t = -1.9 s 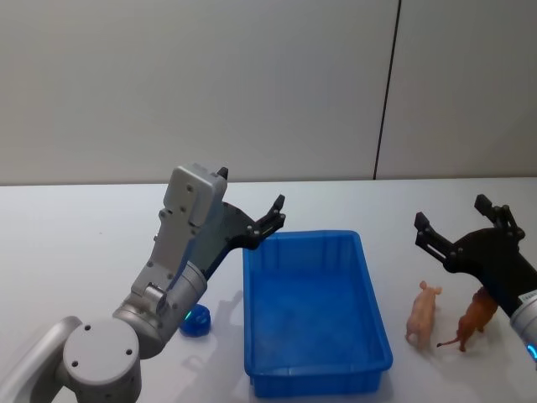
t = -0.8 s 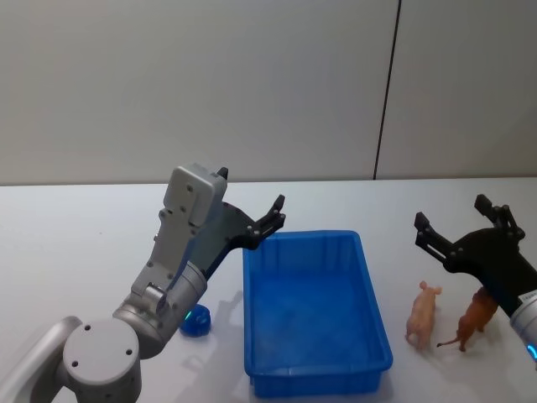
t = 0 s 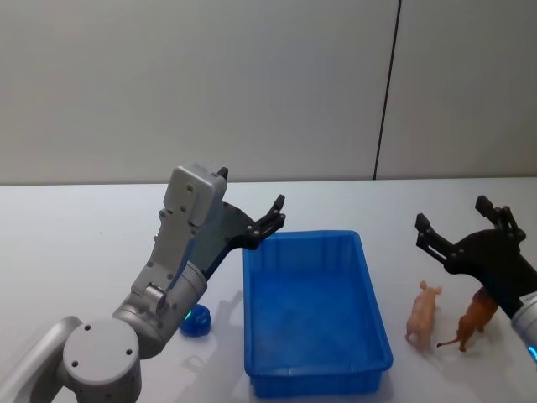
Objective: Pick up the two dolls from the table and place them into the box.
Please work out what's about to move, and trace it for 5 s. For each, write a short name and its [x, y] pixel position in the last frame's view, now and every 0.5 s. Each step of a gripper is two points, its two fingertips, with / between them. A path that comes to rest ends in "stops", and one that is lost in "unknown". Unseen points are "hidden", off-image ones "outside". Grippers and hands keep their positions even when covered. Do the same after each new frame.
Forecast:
brown toy lion: [477, 316] [477, 316] [477, 316] [477, 316] [477, 316] [477, 316] [477, 315] [476, 314] [474, 312] [475, 299] [482, 268]
robot's right gripper: [421, 223]/[477, 205] [465, 247]/[525, 232] [506, 283]/outside [484, 300]/outside [475, 308]/[534, 307] [456, 306]/[512, 307] [441, 308]/[496, 308] [442, 310]/[496, 312] [453, 311]/[485, 312] [460, 307]/[482, 308] [467, 271]/[489, 271]

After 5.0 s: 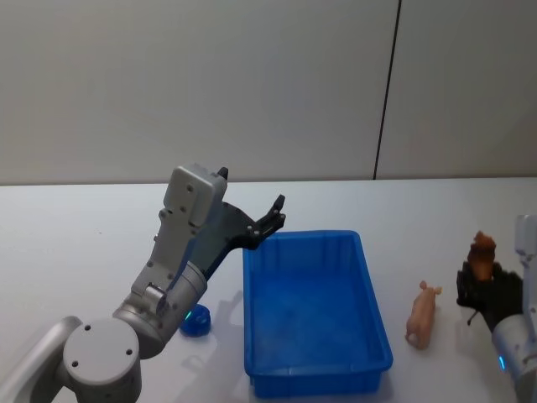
brown toy lion: [482, 268] [461, 227] [407, 216] [338, 282] [294, 310] [285, 308] stops
robot's right gripper: [467, 271]/[489, 271] [444, 228]/[467, 226] [393, 220]/[415, 215] [333, 240]/[352, 232] [260, 283]/[294, 261] [265, 277]/[308, 250] [341, 244]/[389, 221] [451, 253]/[507, 235] [479, 276]/[535, 258] [451, 293]/[503, 275] [426, 306]/[477, 289]

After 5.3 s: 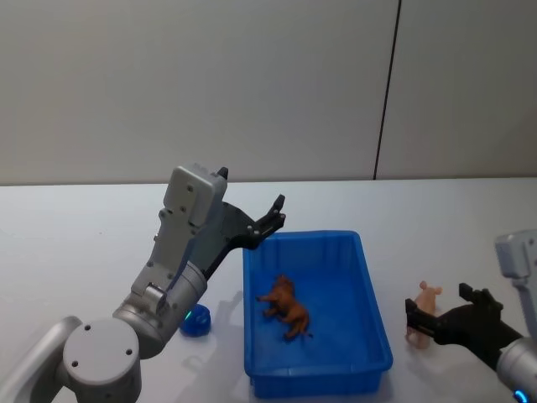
pink toy pig: [422, 316] [422, 316] [422, 316] [422, 316] [423, 315] [425, 313] [426, 310] [423, 301] [411, 278] [373, 255] [335, 232]
robot's right gripper: [409, 308]/[458, 292] [392, 312]/[441, 298] [391, 313]/[440, 301] [398, 320]/[448, 309] [389, 320]/[438, 311] [397, 319]/[444, 312] [410, 317]/[436, 314] [414, 315]/[433, 313] [407, 288]/[426, 284] [375, 256]/[394, 249] [330, 250]/[348, 241]

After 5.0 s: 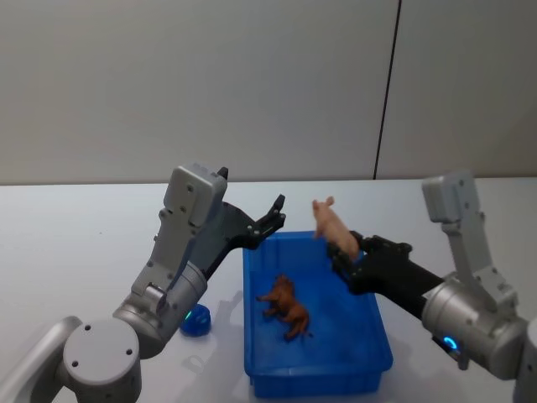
pink toy pig: [335, 232] [326, 274] [326, 324] stops
robot's left gripper: [225, 170]/[279, 197] [225, 170]/[279, 197] [225, 170]/[279, 197] [225, 170]/[279, 197] [225, 170]/[279, 197] [193, 200]/[247, 221] [159, 242]/[212, 261] [179, 263]/[224, 286] [187, 278]/[228, 301] [178, 294]/[218, 315] [179, 298]/[220, 319]
robot's right gripper: [330, 250]/[348, 241] [304, 263]/[322, 253] [289, 270]/[327, 250] [304, 248]/[349, 225] [364, 222]/[413, 204] [450, 205]/[507, 194] [509, 199]/outside [528, 198]/outside [534, 197]/outside stops

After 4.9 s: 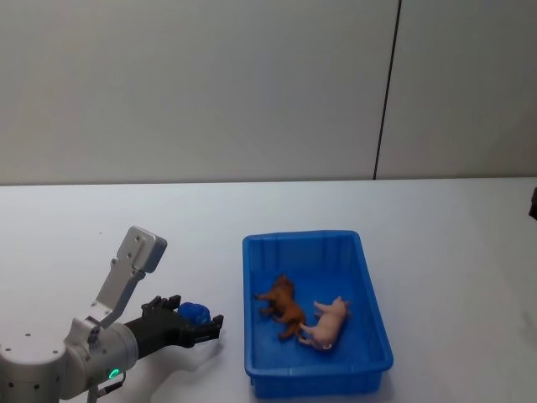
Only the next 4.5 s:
small round blue toy: [194, 320] [196, 320] [195, 307] [192, 291] [191, 267] [213, 213] [255, 201] [300, 217] [289, 324] [297, 357]
robot's left gripper: [179, 298]/[219, 318] [183, 300]/[220, 319] [190, 303]/[216, 316] [190, 297]/[212, 307] [182, 249]/[202, 257] [200, 188]/[217, 195] [248, 171]/[259, 176] [296, 199]/[306, 205] [312, 212]/[338, 228] [293, 192]/[328, 211]

